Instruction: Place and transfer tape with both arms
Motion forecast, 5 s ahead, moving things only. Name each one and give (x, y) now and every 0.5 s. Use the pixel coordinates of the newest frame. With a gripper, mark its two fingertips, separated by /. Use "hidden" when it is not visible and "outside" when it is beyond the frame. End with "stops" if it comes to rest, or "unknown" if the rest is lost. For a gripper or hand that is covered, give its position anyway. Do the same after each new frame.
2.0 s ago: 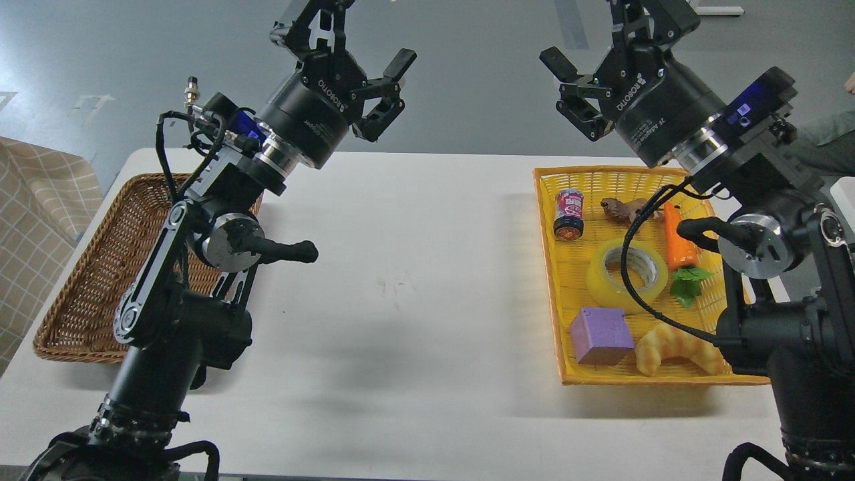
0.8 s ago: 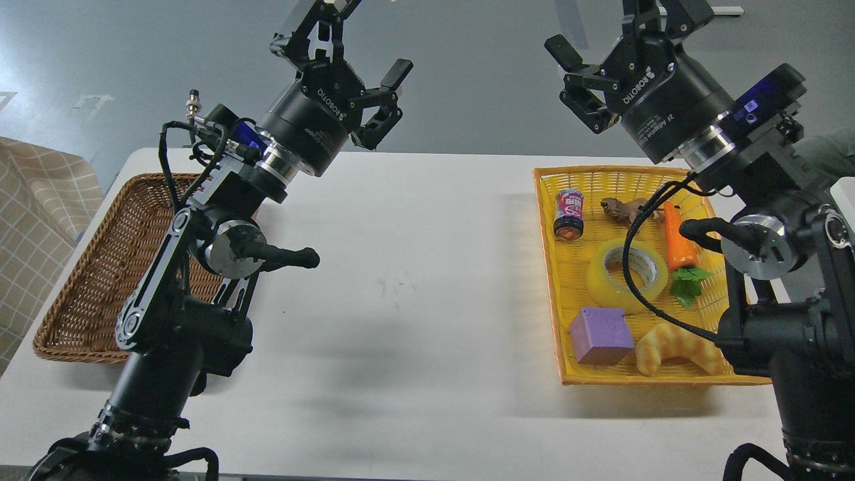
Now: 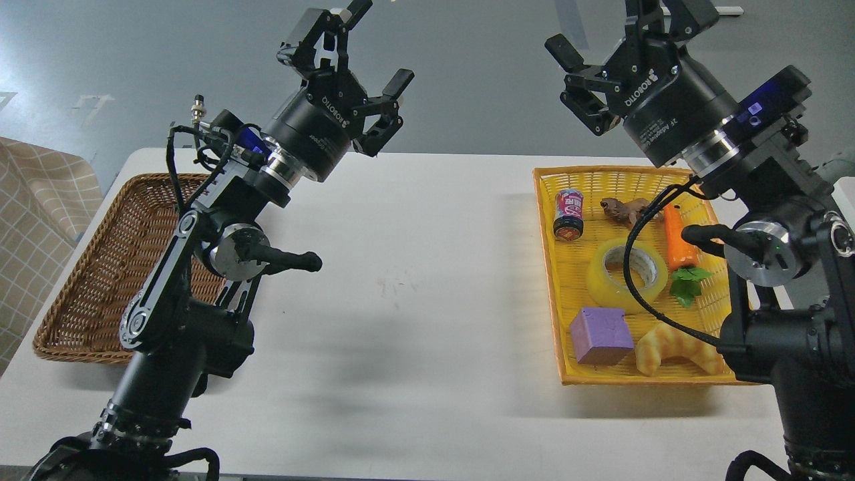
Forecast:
robot's left gripper: (364, 1)/(404, 67) outside/(401, 64) outside/(396, 61) outside/(398, 60) outside/(399, 56) outside/(393, 50) outside/(388, 40) outside/(380, 35) outside/(379, 36) outside/(367, 33) outside/(352, 30)
robot's right gripper: outside/(554, 33) outside/(551, 33) outside/(536, 44) outside/(544, 41) outside/(559, 35) outside/(629, 47) (639, 110)/(681, 129) (637, 186)/(686, 189) (643, 216)/(689, 220) (645, 239)/(690, 247) (630, 268)/(676, 270)

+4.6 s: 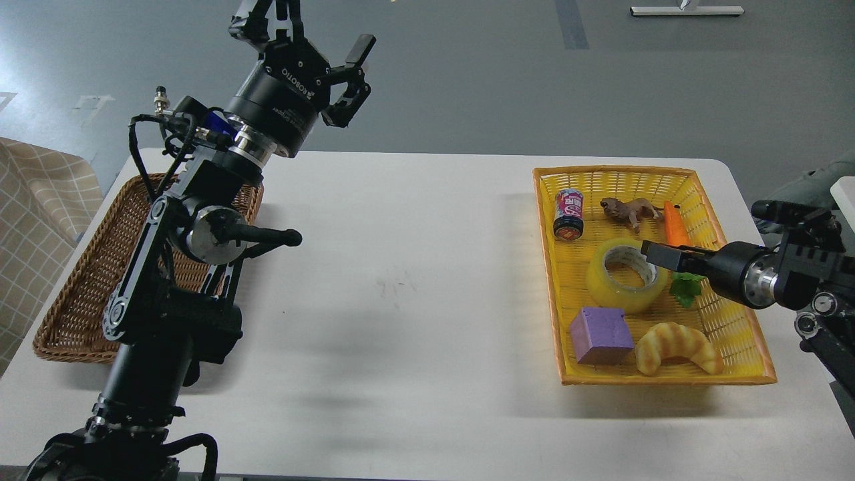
yellow tape roll: (628, 275) (627, 275) (626, 275) (624, 275) (623, 275) (626, 276) (637, 280) (647, 287) (656, 275) (638, 241) (574, 182)
yellow woven tray: (647, 273) (647, 273) (647, 273) (646, 273) (644, 273) (645, 273) (649, 279) (654, 287) stops
small can with pink label: (569, 214) (569, 214) (569, 214) (568, 214) (566, 214) (567, 215) (568, 221) (563, 234) stops
purple cube: (601, 335) (601, 335) (601, 335) (601, 335) (600, 335) (601, 336) (610, 344) (634, 359) stops
toy croissant: (677, 347) (677, 347) (677, 347) (677, 347) (676, 347) (677, 348) (685, 351) (706, 353) stops
robot's left gripper: outside/(365, 32) outside/(350, 34) outside/(346, 34) outside/(340, 32) stops
robot's right gripper: (644, 244)/(690, 251) (627, 271)/(672, 272) (625, 263)/(661, 264) (622, 266)/(663, 266) (622, 267)/(655, 266) (641, 277)/(664, 276) (646, 285)/(662, 284) (663, 282)/(665, 282) (675, 274)/(677, 274) (659, 235)/(660, 235) (594, 170)/(595, 170)

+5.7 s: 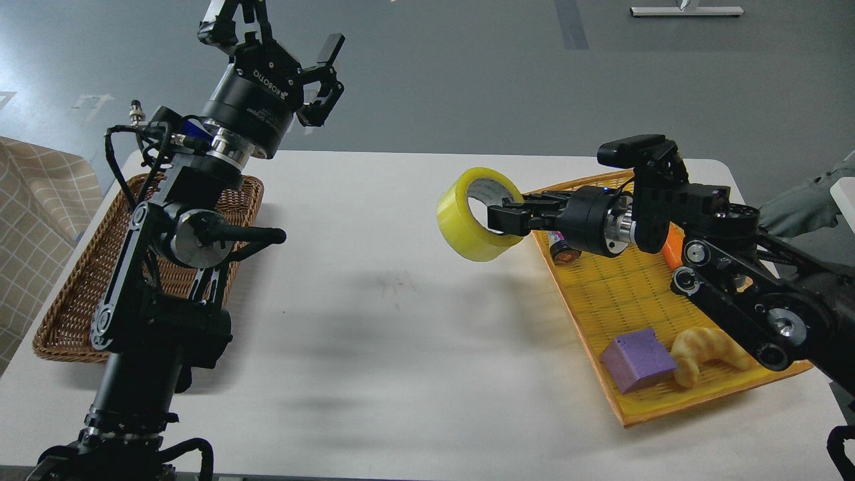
yellow tape roll: (481, 214) (448, 248) (425, 271) (417, 281) (414, 287) (416, 296) (418, 308) stops
robot's left gripper: outside/(333, 33) outside/(330, 37) outside/(323, 38) outside/(317, 34) outside/(316, 37) outside/(311, 36) outside/(311, 43) outside/(311, 43) outside/(319, 24) outside outside/(337, 9)
robot's right gripper: (497, 204)/(497, 204) (458, 241)/(458, 241) (442, 256)/(442, 256) (429, 268)/(431, 266) (425, 273)/(429, 270) (425, 282)/(432, 278) (424, 292)/(445, 280) (407, 246)/(451, 229) (482, 101)/(515, 119) (690, 1)/(645, 64) outside/(700, 15)

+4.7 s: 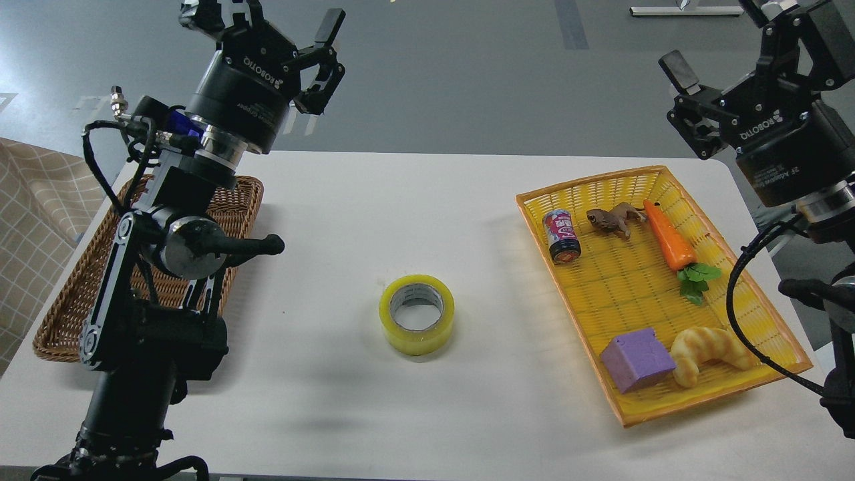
robot's left gripper: outside/(331, 6) outside/(339, 36) (411, 27)/(381, 61) (410, 126)/(361, 119) (385, 217)/(339, 202) (437, 257)/(392, 237) (438, 271)/(394, 252) (444, 270)/(399, 248) (429, 290)/(385, 268) (426, 295)/(383, 273) (422, 306)/(381, 286)
robot's right gripper: outside/(672, 49) outside outside outside outside outside outside outside/(700, 0) stops

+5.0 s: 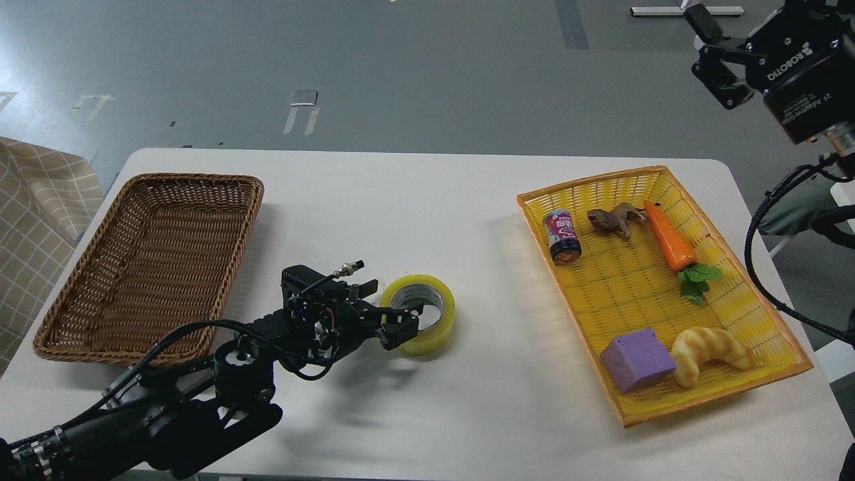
yellow tape roll: (418, 314) (415, 315) (415, 319) (418, 299) (376, 201) (271, 172) (214, 193) (180, 240) (162, 248) (172, 252) (145, 266)
robot's left gripper: (421, 306)/(381, 287) (405, 303)/(403, 301) (403, 301)/(403, 301) (402, 283)/(402, 283) (358, 185)/(358, 185) (249, 154)/(249, 154) (175, 180)/(175, 180) (155, 224)/(155, 224) (135, 234)/(135, 234) (150, 240)/(145, 238) (137, 258)/(95, 243)
robot's right gripper: outside/(697, 1) outside/(709, 2) outside/(710, 17) outside/(707, 22) outside/(705, 21) outside/(691, 25) outside/(683, 25) outside/(680, 30) outside/(680, 23) outside/(692, 24) outside/(699, 19)

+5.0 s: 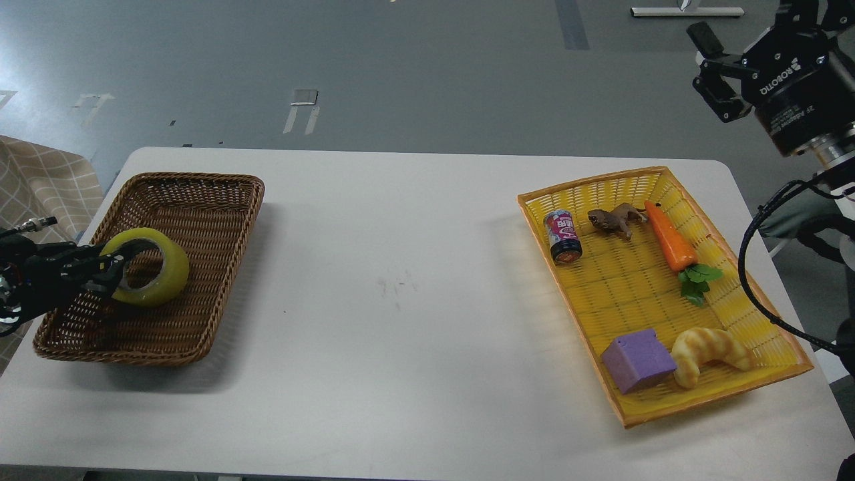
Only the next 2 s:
robot's left gripper: (137, 258)/(95, 242) (131, 215)/(79, 203) (161, 50)/(127, 70) outside unknown

